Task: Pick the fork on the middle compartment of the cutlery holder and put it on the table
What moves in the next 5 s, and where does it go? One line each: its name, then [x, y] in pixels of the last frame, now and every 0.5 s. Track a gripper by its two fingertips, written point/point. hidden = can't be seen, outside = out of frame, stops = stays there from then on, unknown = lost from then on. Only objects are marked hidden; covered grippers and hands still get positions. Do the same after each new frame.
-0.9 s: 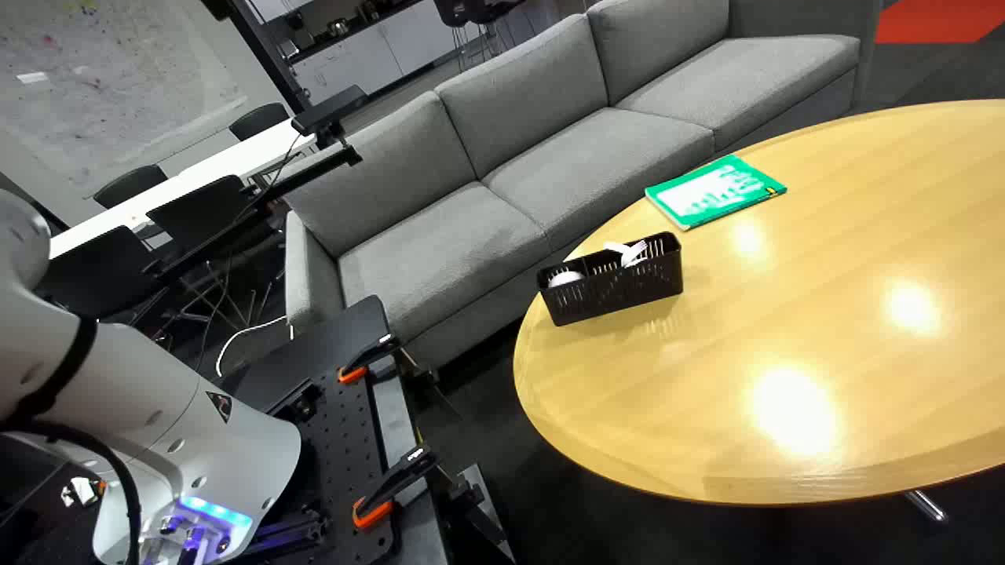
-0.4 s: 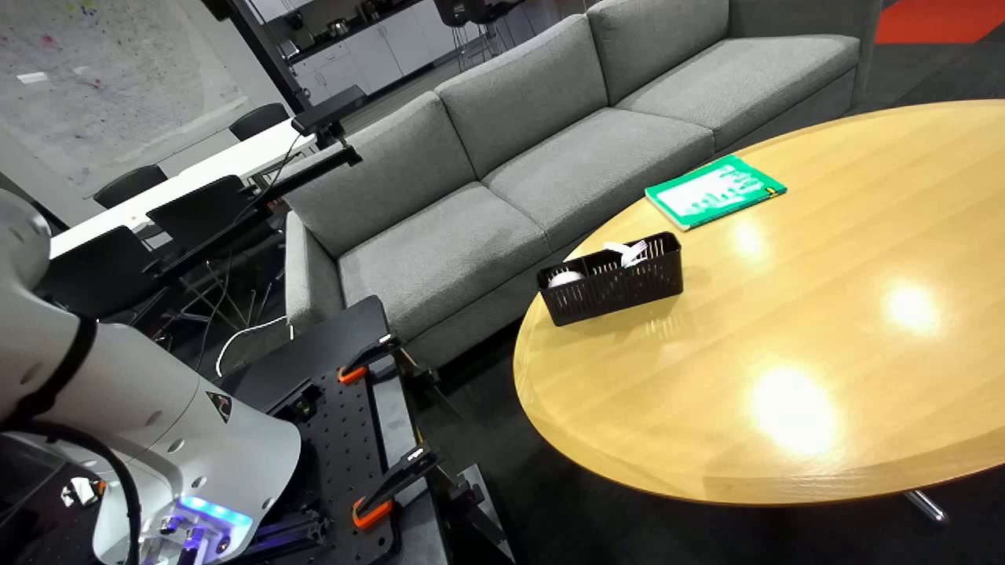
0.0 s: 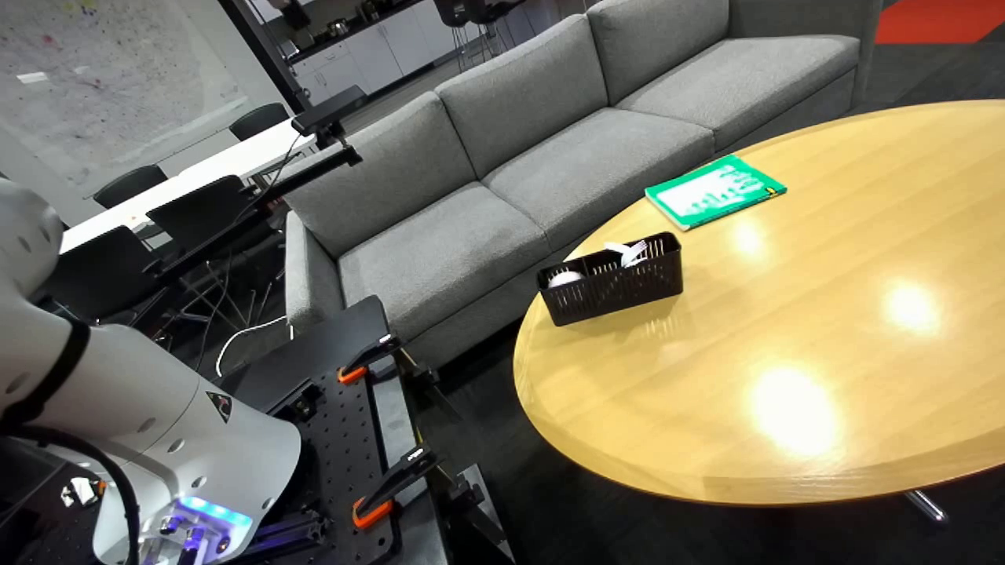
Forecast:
gripper: [308, 22]/outside [428, 101]/[453, 62] [489, 164]/[526, 132] [504, 167]/[539, 136] [535, 182]/[576, 156] [584, 211]/[625, 190] [590, 237]/[631, 221] [603, 248]/[643, 233] [615, 253]/[657, 238] [630, 259]/[655, 249] [634, 252]/[640, 250]

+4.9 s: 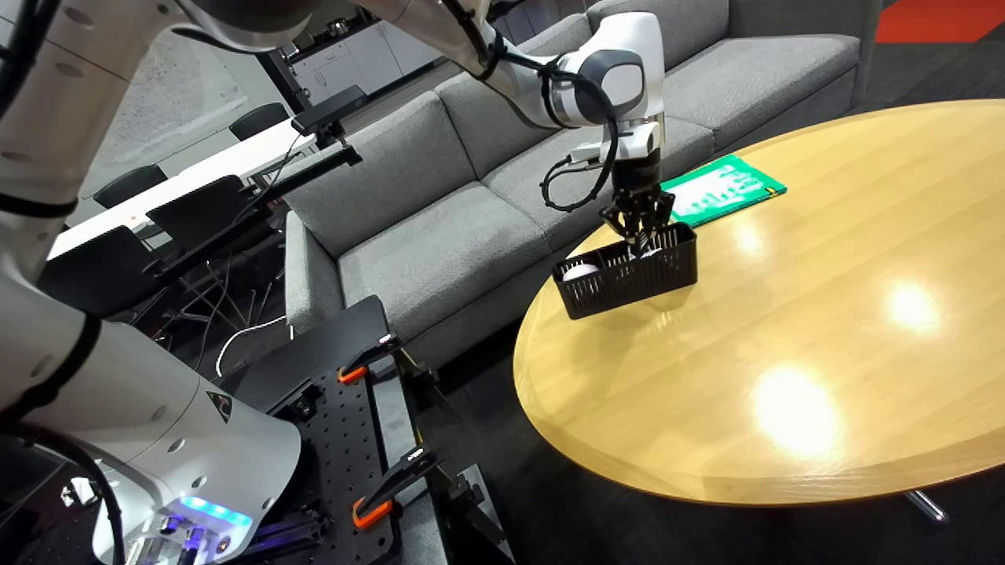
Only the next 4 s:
white plastic fork: [638, 268] [620, 253] [627, 214] [668, 198] [745, 249] [739, 348] [717, 406] [722, 417] [722, 417]
gripper: [637, 253]/[643, 251] [618, 232]/[620, 232] [625, 193]/[627, 192] [647, 170]/[649, 169] [703, 233]/[706, 232] [705, 337]/[707, 337] [657, 389]/[668, 390] [654, 363]/[701, 358] [631, 311]/[694, 295]

